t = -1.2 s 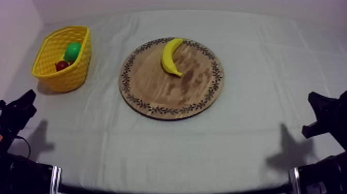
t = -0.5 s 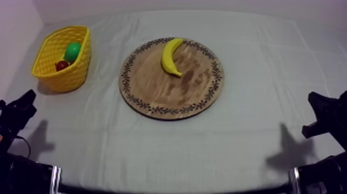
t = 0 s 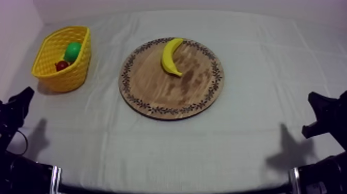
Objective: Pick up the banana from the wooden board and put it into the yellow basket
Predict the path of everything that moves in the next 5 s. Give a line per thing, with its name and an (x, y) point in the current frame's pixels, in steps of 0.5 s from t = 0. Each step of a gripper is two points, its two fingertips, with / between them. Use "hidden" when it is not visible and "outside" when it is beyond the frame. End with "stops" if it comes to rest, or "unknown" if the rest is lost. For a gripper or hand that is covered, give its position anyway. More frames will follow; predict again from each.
yellow banana: (169, 56) (169, 56) (169, 56) (169, 56) (169, 56) (169, 56) (169, 56) (169, 56) (169, 57) (161, 56) (138, 34)
robot's left gripper: (32, 94)/(32, 94) (17, 58)/(17, 58) outside outside (136, 11)/(138, 12) (143, 28)/(170, 31) (147, 45)/(176, 50) (156, 53)/(182, 58) (154, 62)/(177, 67) (158, 65)/(170, 67) (157, 60)/(168, 62)

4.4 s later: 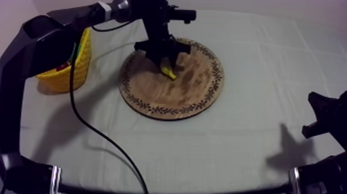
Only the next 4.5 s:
yellow banana: (166, 60) (143, 39) (120, 17) (90, 3) (36, 16) (49, 49) (59, 70) (63, 71) stops
robot's left gripper: (157, 66)/(172, 69) (158, 61)/(170, 64) (139, 37)/(152, 38) outside (25, 30)/(38, 24) (28, 52)/(51, 45) (15, 35)/(32, 28) (7, 29)/(8, 29) (20, 79)/(20, 79) (38, 101)/(38, 101)

